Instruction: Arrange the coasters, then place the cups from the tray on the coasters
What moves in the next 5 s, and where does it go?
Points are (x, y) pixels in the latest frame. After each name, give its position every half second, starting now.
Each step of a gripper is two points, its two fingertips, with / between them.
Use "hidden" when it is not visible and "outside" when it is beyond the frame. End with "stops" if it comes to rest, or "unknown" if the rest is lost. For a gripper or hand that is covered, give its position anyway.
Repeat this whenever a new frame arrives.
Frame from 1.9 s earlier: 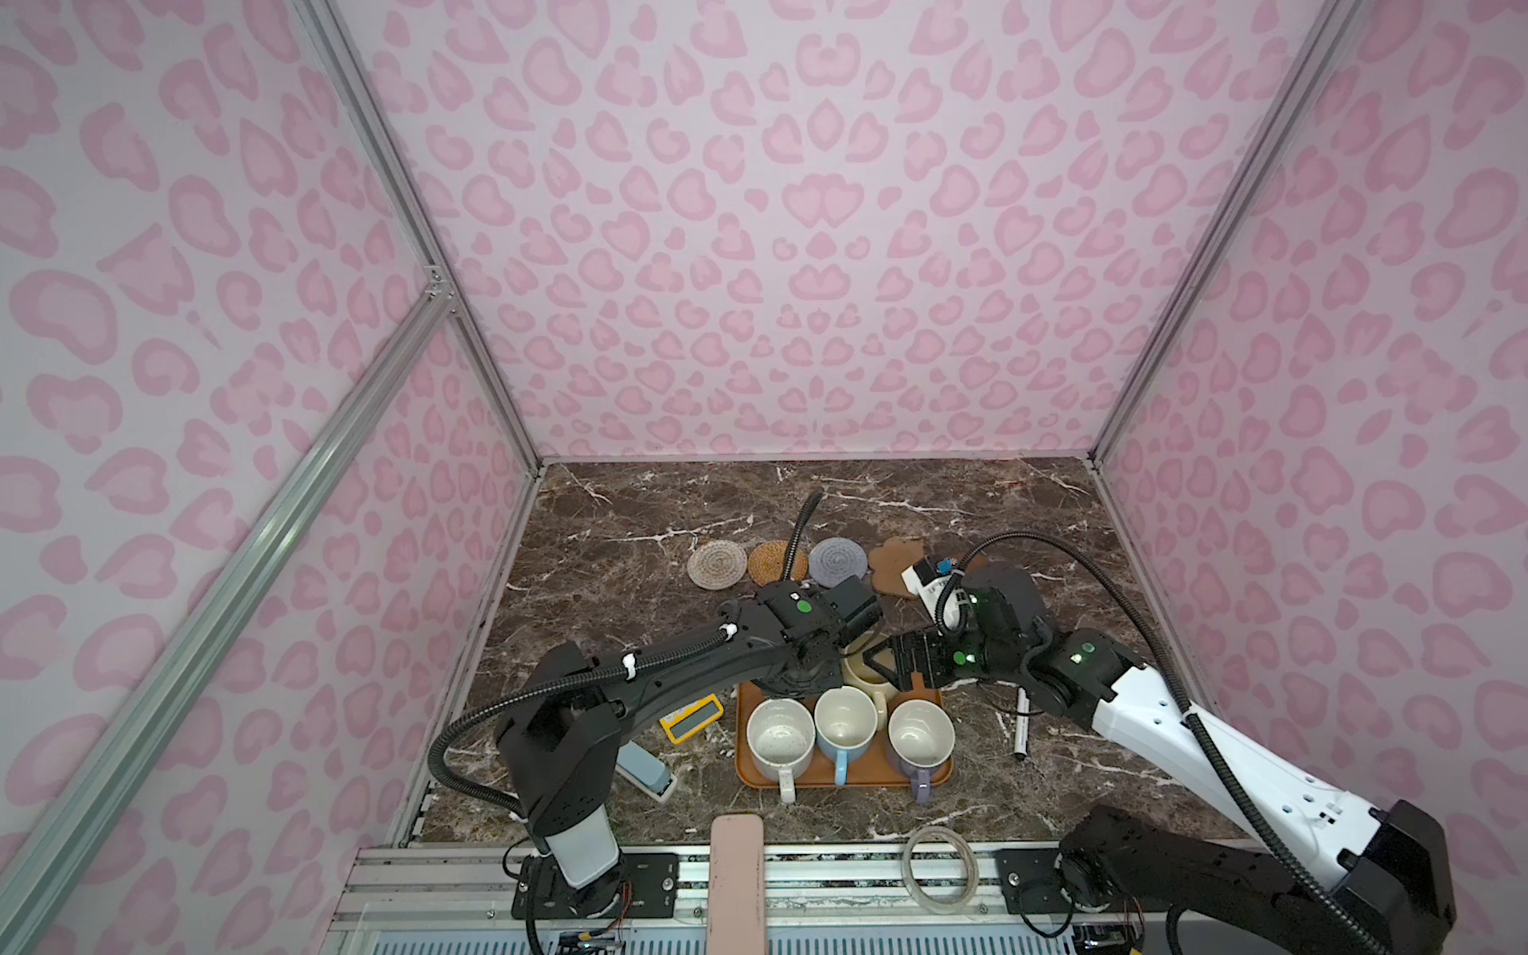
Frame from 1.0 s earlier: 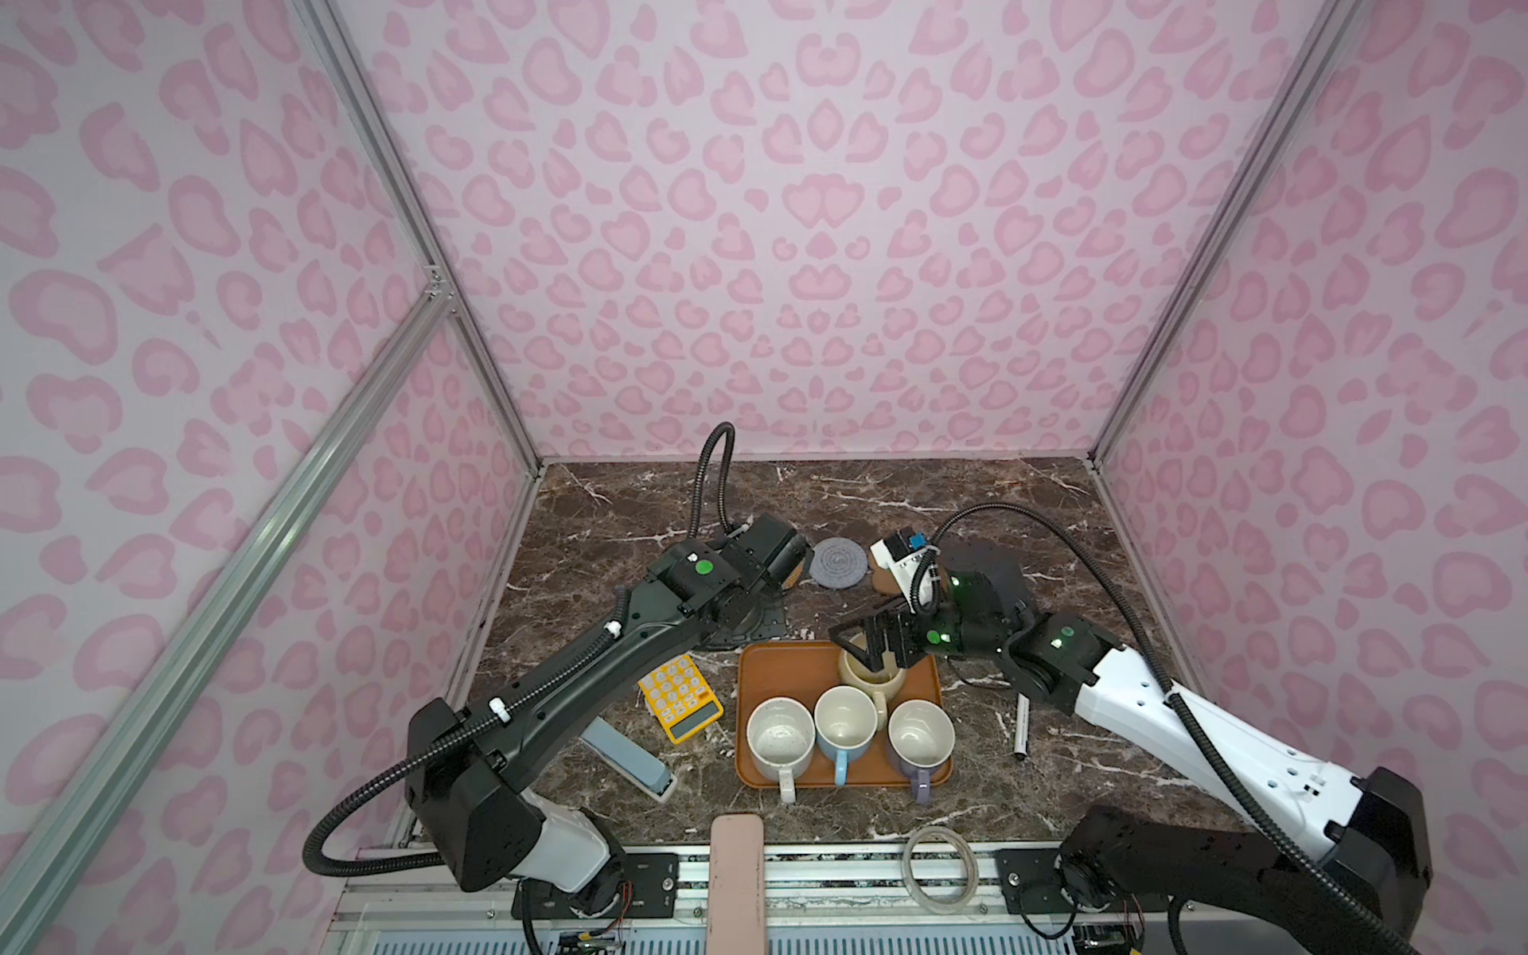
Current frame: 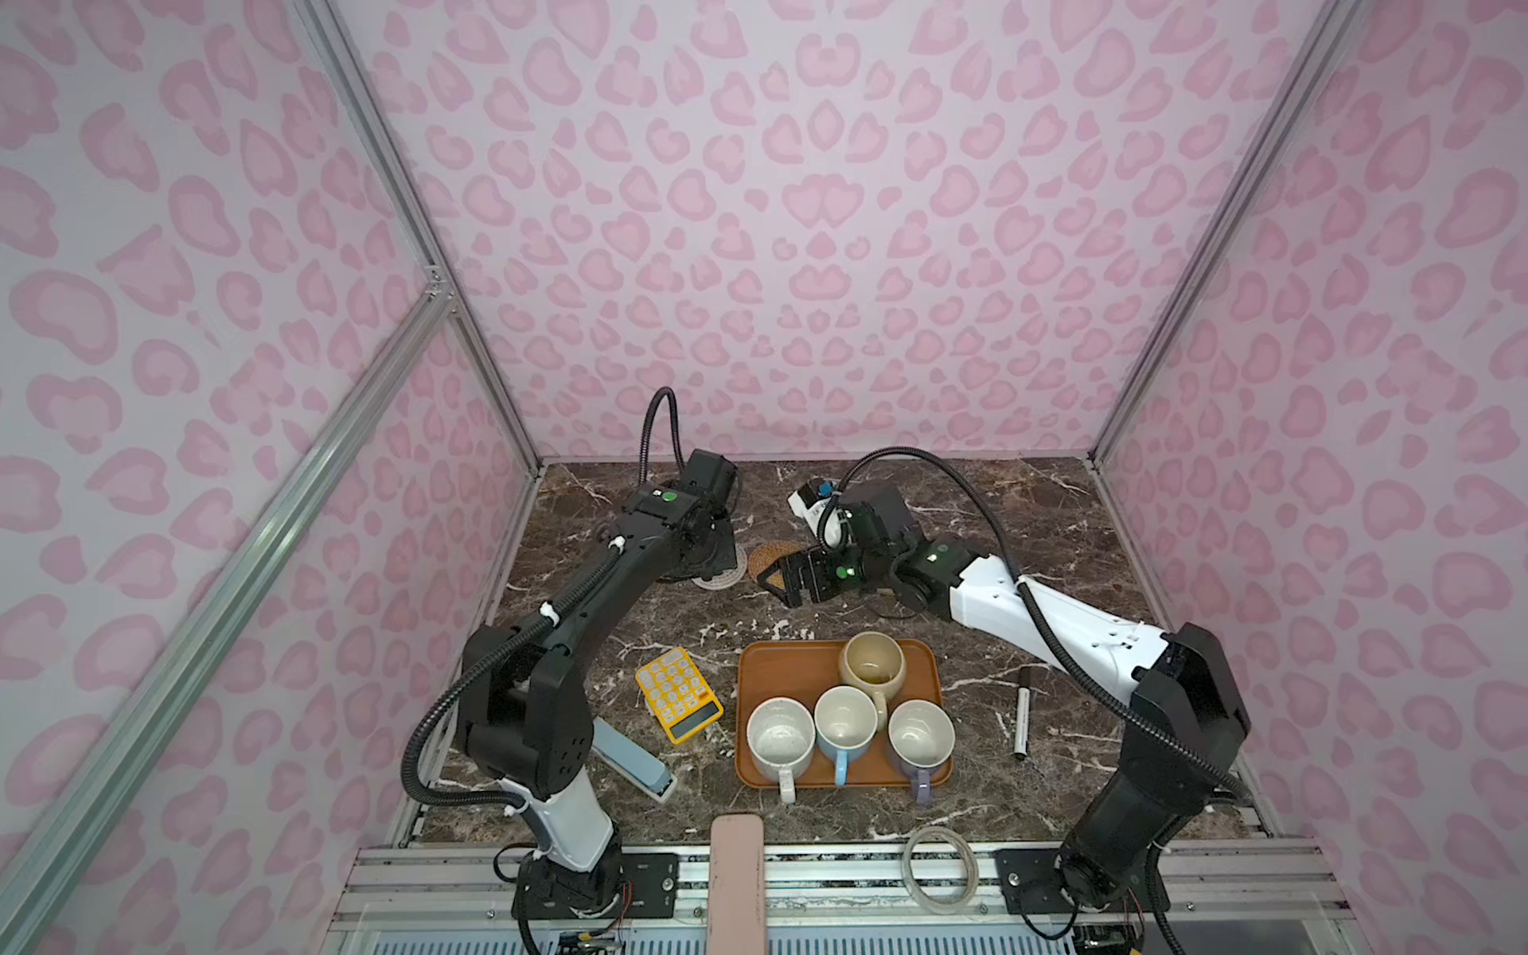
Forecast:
robot's left gripper: (703, 559)/(709, 558) (712, 556)/(718, 555) (713, 557)/(719, 557) (704, 568)/(715, 567) (701, 565)/(716, 563) (697, 564)/(720, 561) (672, 538)/(728, 525) (708, 574)/(763, 556) (766, 638)/(820, 621) (780, 642)/(834, 625) (777, 644)/(831, 626)
robot's right gripper: (760, 579)/(804, 562) (780, 584)/(824, 572) (781, 585)/(825, 573) (782, 588)/(825, 577) (784, 593)/(828, 580) (792, 596)/(836, 583) (838, 603)/(889, 588) (887, 668)/(925, 657) (880, 693)/(908, 686) stops

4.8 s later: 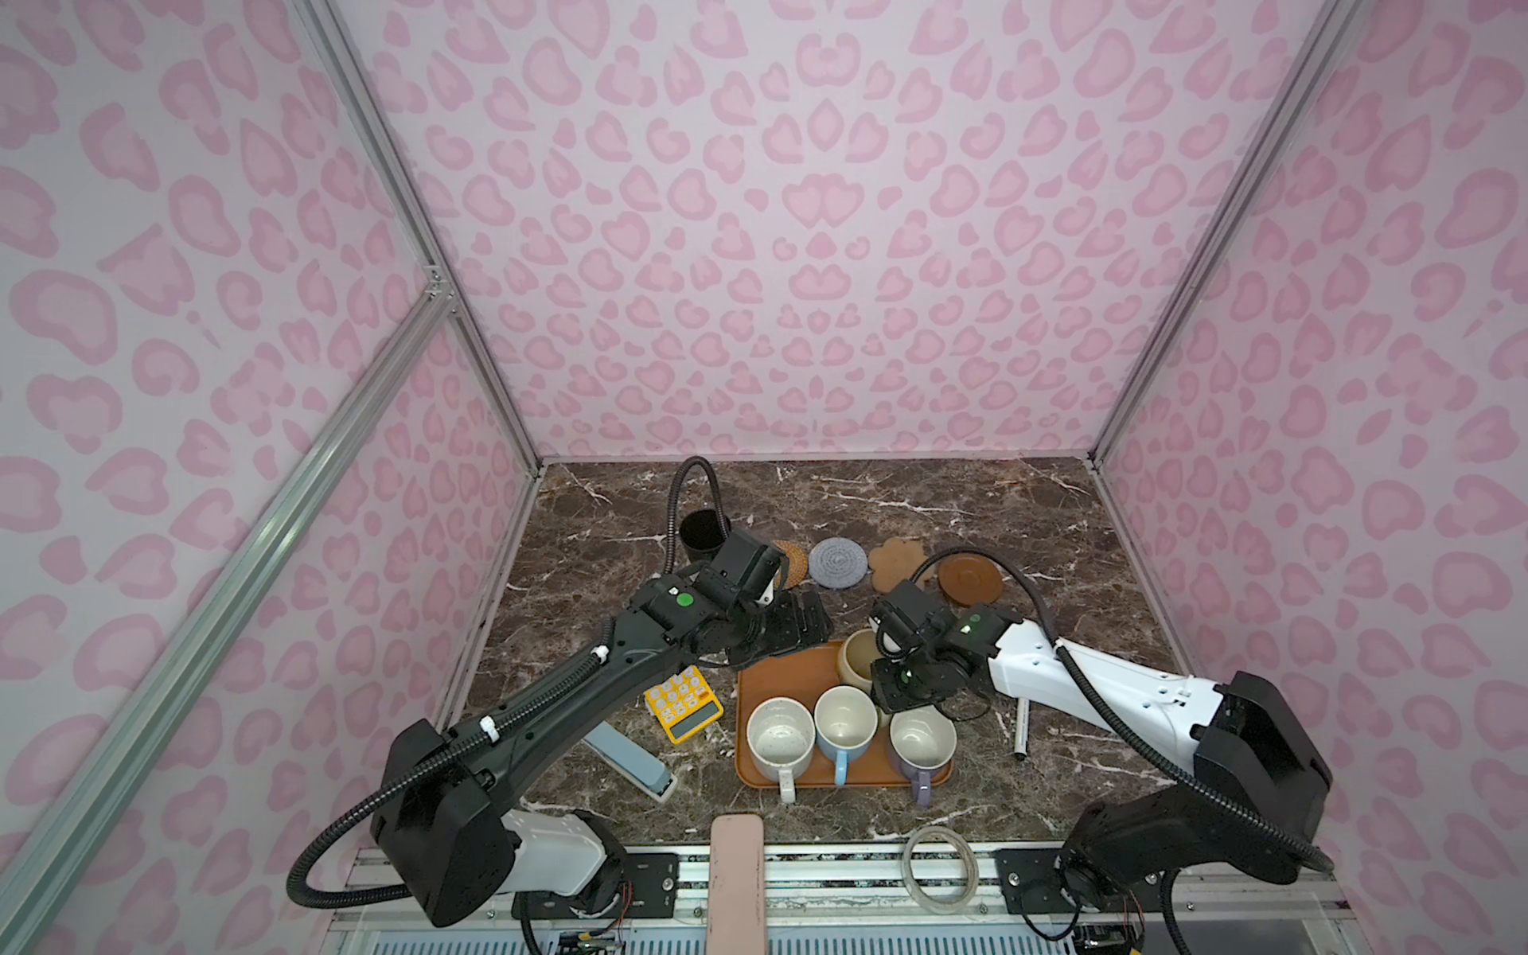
beige mug: (871, 661) (867, 655) (865, 650) (868, 645) (867, 649) (865, 652) (860, 637) (854, 614) (817, 570) (786, 541) (778, 537)
robot's left gripper: (777, 644)/(831, 627) (780, 642)/(833, 625) (780, 643)/(833, 625) (776, 634)/(828, 614) (775, 637)/(826, 616) (774, 641)/(825, 619) (774, 638)/(825, 616) (772, 624)/(823, 601) (731, 595)/(777, 562) (698, 583)/(740, 546) (697, 588)/(739, 551)
robot's right gripper: (874, 698)/(898, 692) (873, 693)/(893, 688) (876, 689)/(884, 687) (879, 681)/(887, 679) (878, 684)/(886, 683) (872, 691)/(891, 686) (876, 684)/(884, 682) (870, 658)/(878, 656) (834, 612)/(843, 610) (790, 571)/(799, 570) (773, 562)/(781, 562)

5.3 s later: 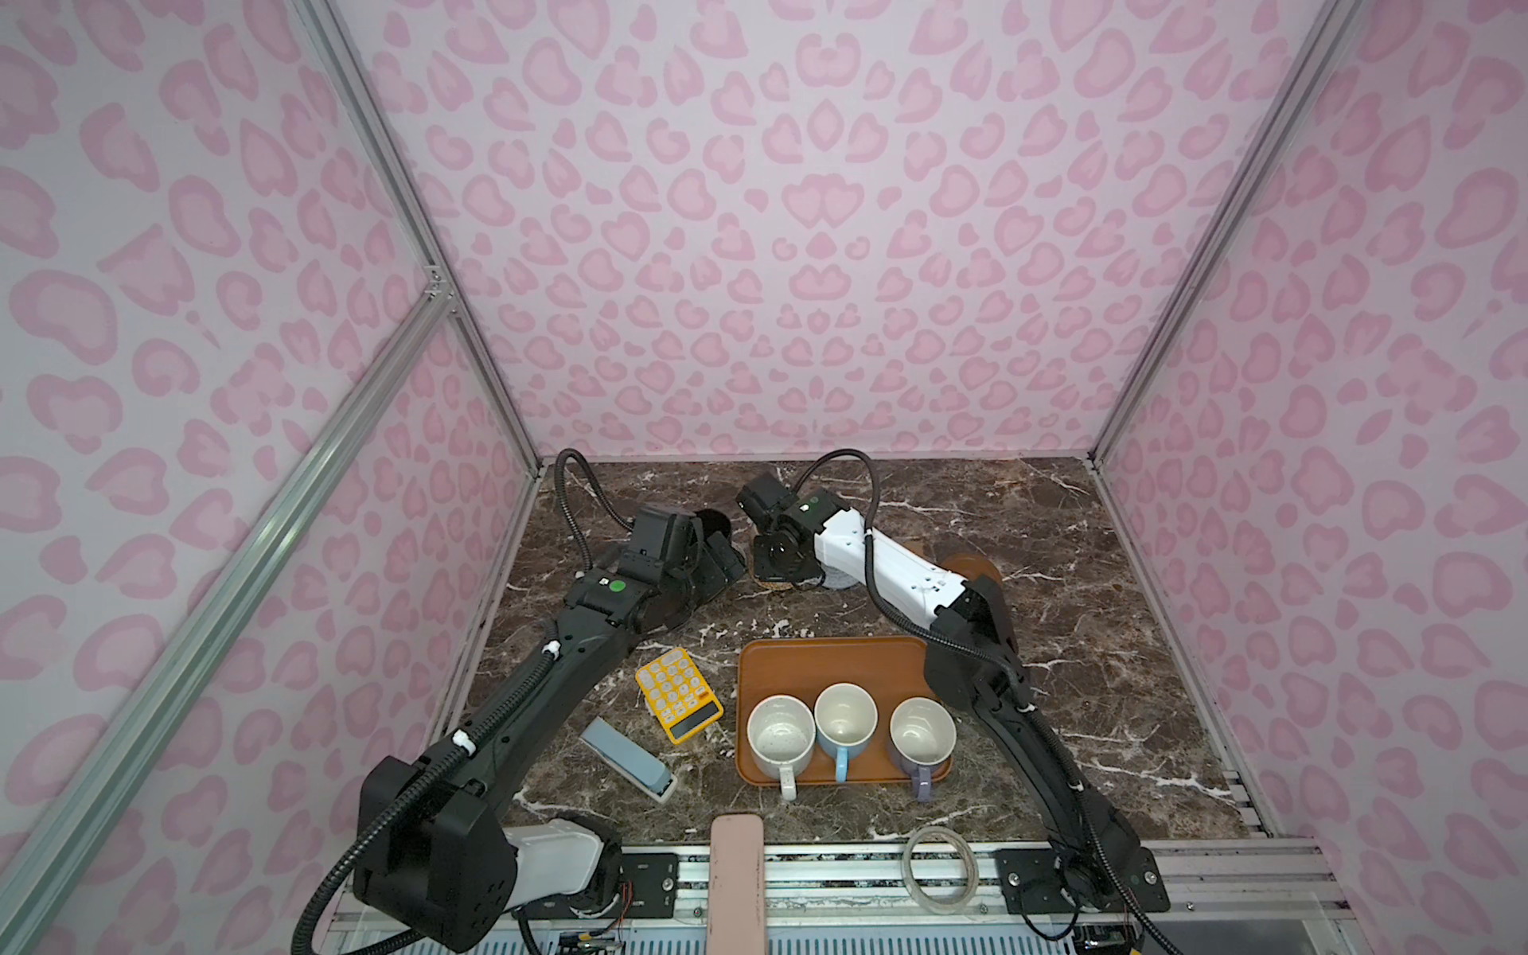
robot's left gripper: (697, 593)/(739, 556) (698, 593)/(740, 556) (695, 591)/(737, 554) (686, 597)/(732, 562) (710, 669)/(766, 647) (742, 741)/(804, 728) (763, 771)/(822, 764) (775, 778)/(804, 775) (782, 774)/(789, 774) (776, 762)/(786, 761) (762, 713)/(772, 712)
robot's right gripper: (773, 571)/(782, 571) (772, 573)/(780, 573) (767, 578)/(786, 577) (761, 563)/(811, 563) (811, 578)/(873, 572) (860, 656)/(917, 642) (875, 690)/(926, 675) (872, 702)/(923, 689) (864, 704)/(916, 691) (864, 706)/(915, 693) (854, 696)/(904, 684)

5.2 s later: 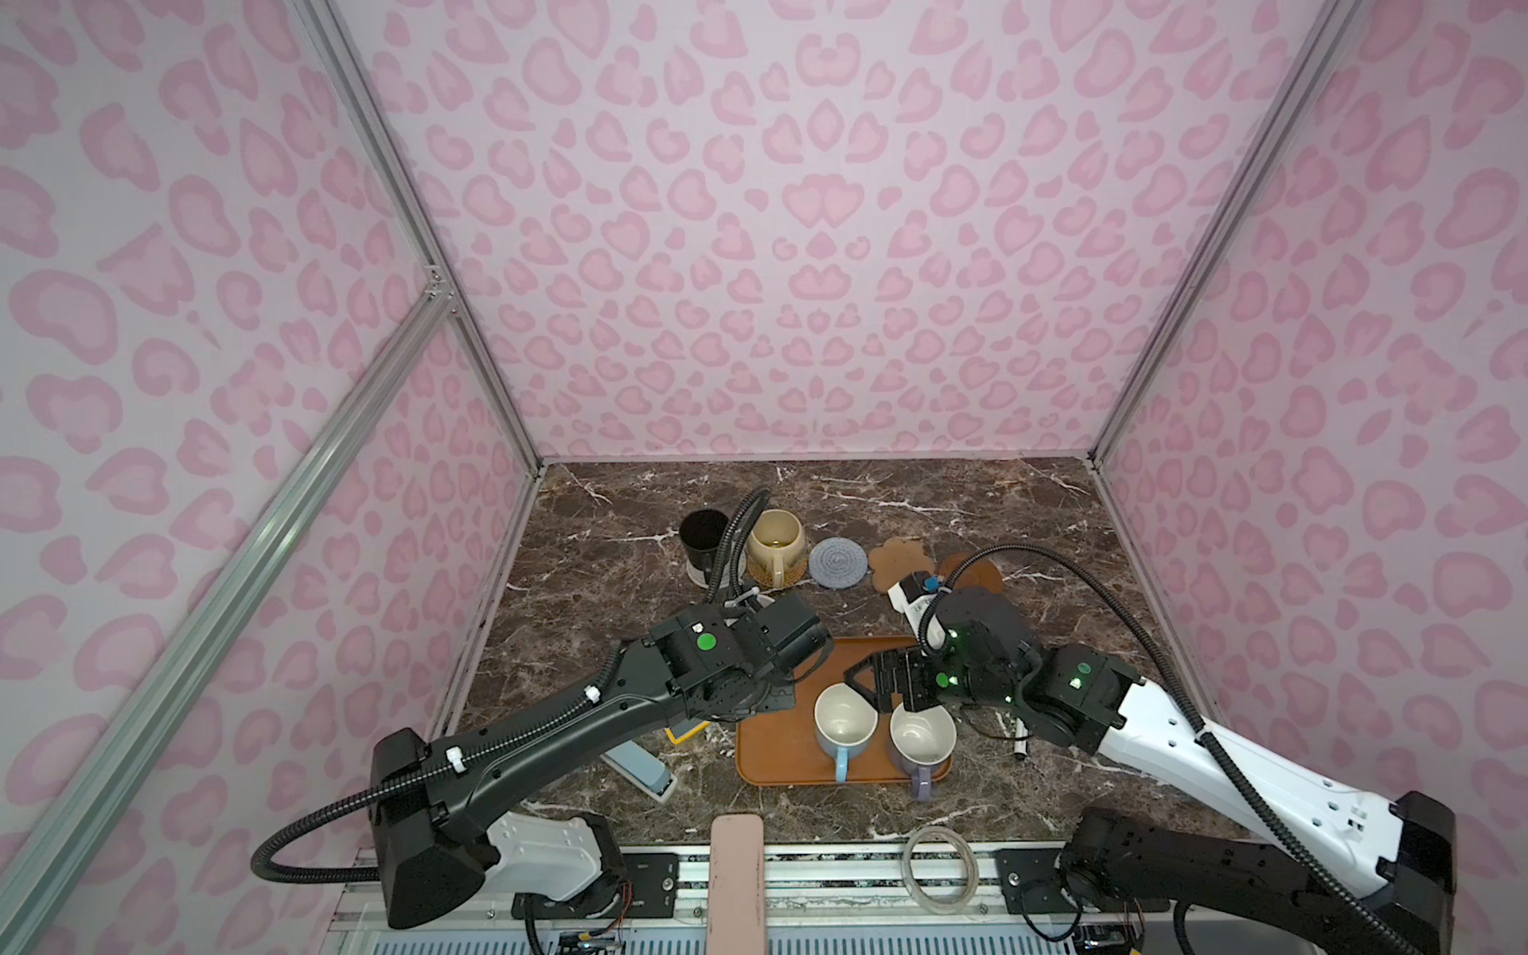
robot's left gripper: (758, 684)/(769, 683) (779, 622)/(790, 622) (817, 585)/(827, 585) (843, 565)/(852, 564) (838, 568)/(847, 567) (838, 567)/(846, 566) (842, 571)/(850, 570) (841, 571)/(856, 569) (830, 571)/(859, 567) (815, 531)/(874, 516) (770, 582)/(830, 563)
robot's right gripper: (846, 678)/(895, 667) (858, 620)/(907, 621) (891, 584)/(938, 593) (904, 578)/(950, 592) (903, 589)/(947, 604) (902, 594)/(947, 609) (903, 601)/(947, 616) (903, 602)/(947, 616) (906, 600)/(952, 613) (894, 639)/(947, 633) (862, 731)/(911, 703)

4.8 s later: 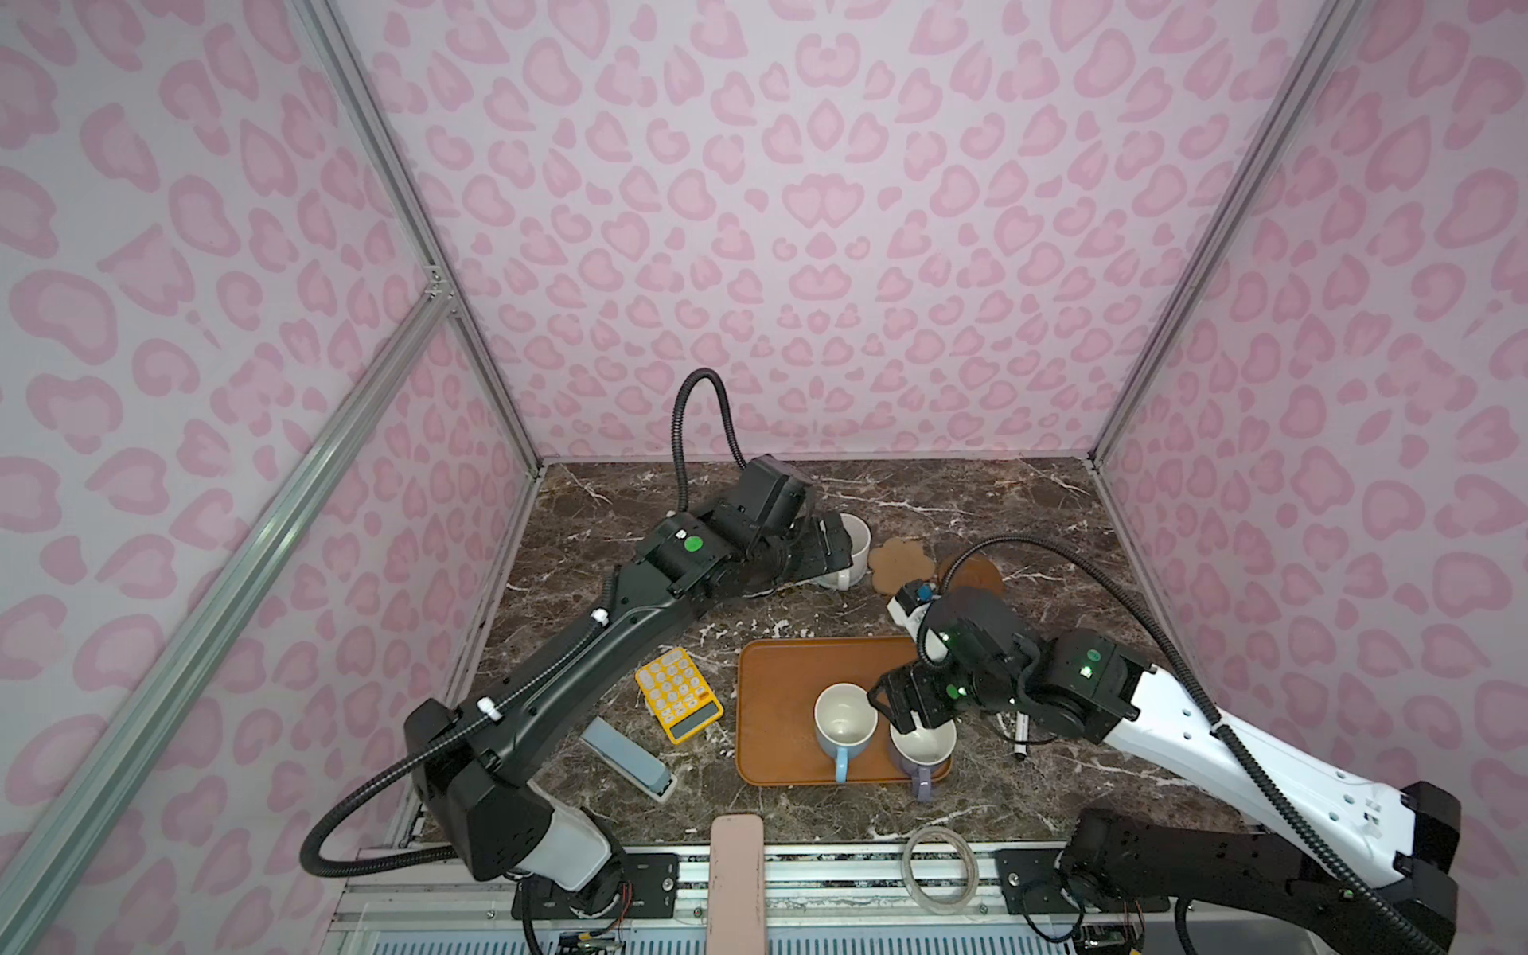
light blue mug: (845, 726) (845, 726) (845, 726) (844, 724) (837, 715) (829, 708) (826, 703) (826, 698) (826, 679) (859, 647) (906, 610)
robot's left gripper: (787, 559)/(847, 541) (746, 640)/(805, 620) (741, 694)/(800, 673) (734, 711)/(792, 684) (735, 714)/(792, 686) (730, 714)/(784, 684) (730, 712)/(784, 681) (731, 705)/(785, 674) (739, 677)/(790, 649) (747, 655)/(800, 630) (779, 604)/(834, 583)
robot's right gripper: (871, 697)/(922, 673) (849, 763)/(891, 738) (835, 772)/(866, 757) (844, 757)/(866, 748) (843, 753)/(862, 744) (837, 743)/(848, 737) (837, 739)/(844, 735) (836, 736)/(843, 732) (834, 719)/(841, 716) (865, 687)/(872, 685) (915, 645)/(923, 644)

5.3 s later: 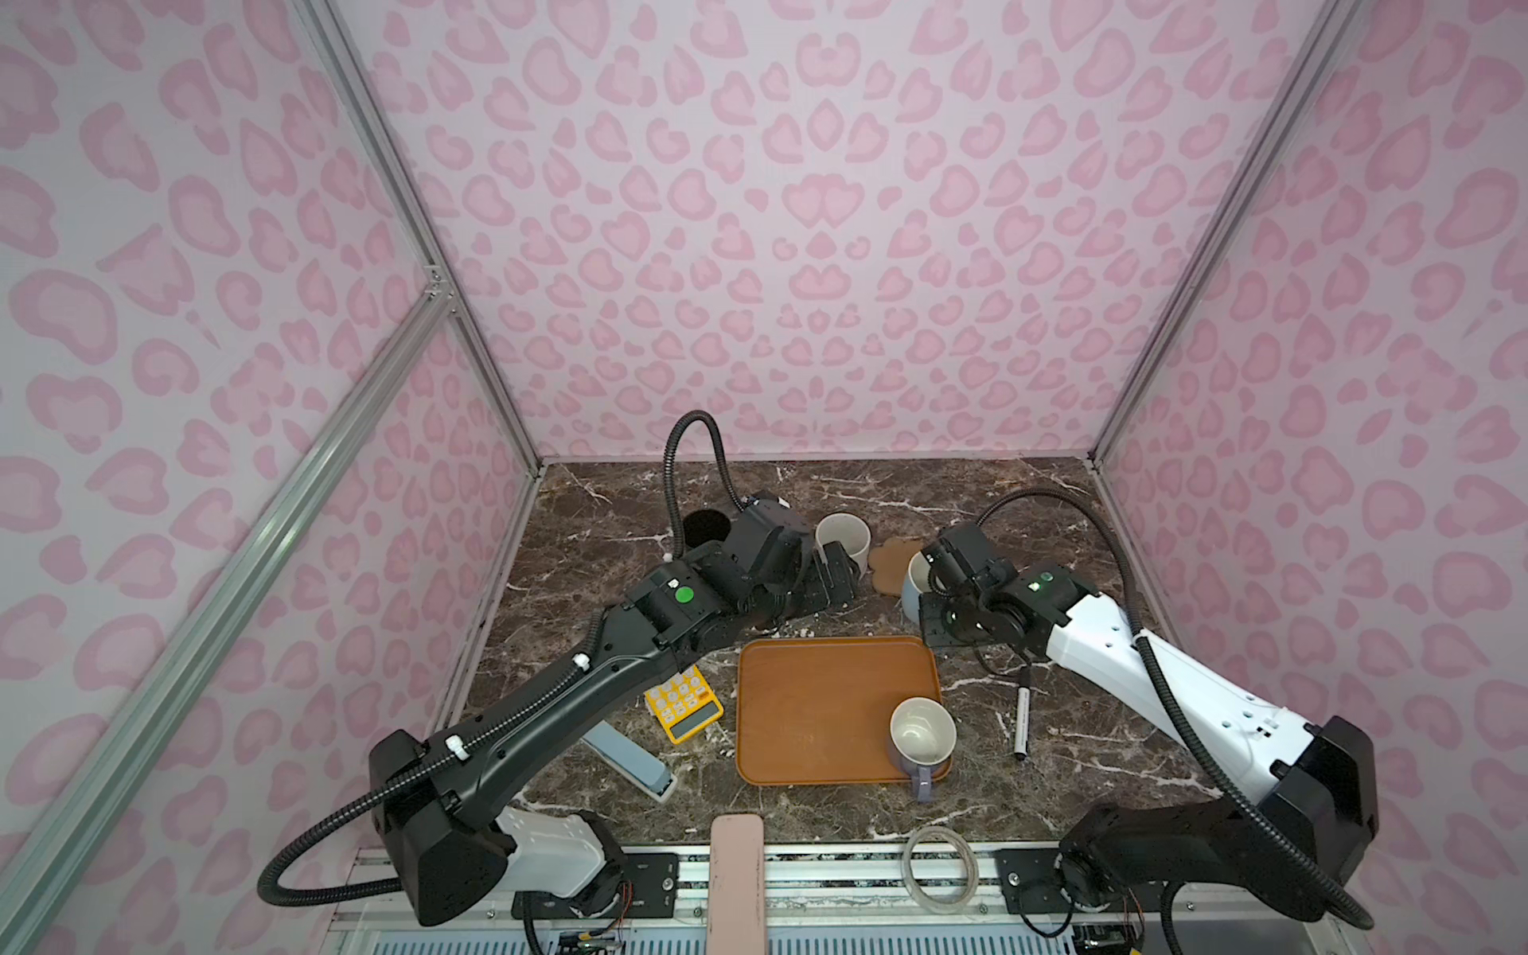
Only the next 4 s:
light blue mug: (931, 590) (938, 563) (917, 549) stops
robot's left gripper: (798, 590)/(854, 569) (818, 572)/(873, 551) (822, 559)/(873, 534) (823, 560)/(874, 534) (824, 564)/(876, 537) (821, 570)/(871, 543) (818, 566)/(868, 540) (807, 568)/(858, 544) (795, 603)/(848, 582)
robot's right gripper: (931, 623)/(939, 622) (932, 594)/(940, 595) (907, 567)/(914, 568) (904, 575)/(911, 576) (903, 569)/(910, 570) (903, 575)/(910, 575) (885, 569)/(942, 573) (911, 593)/(969, 592) (919, 675)/(979, 665)

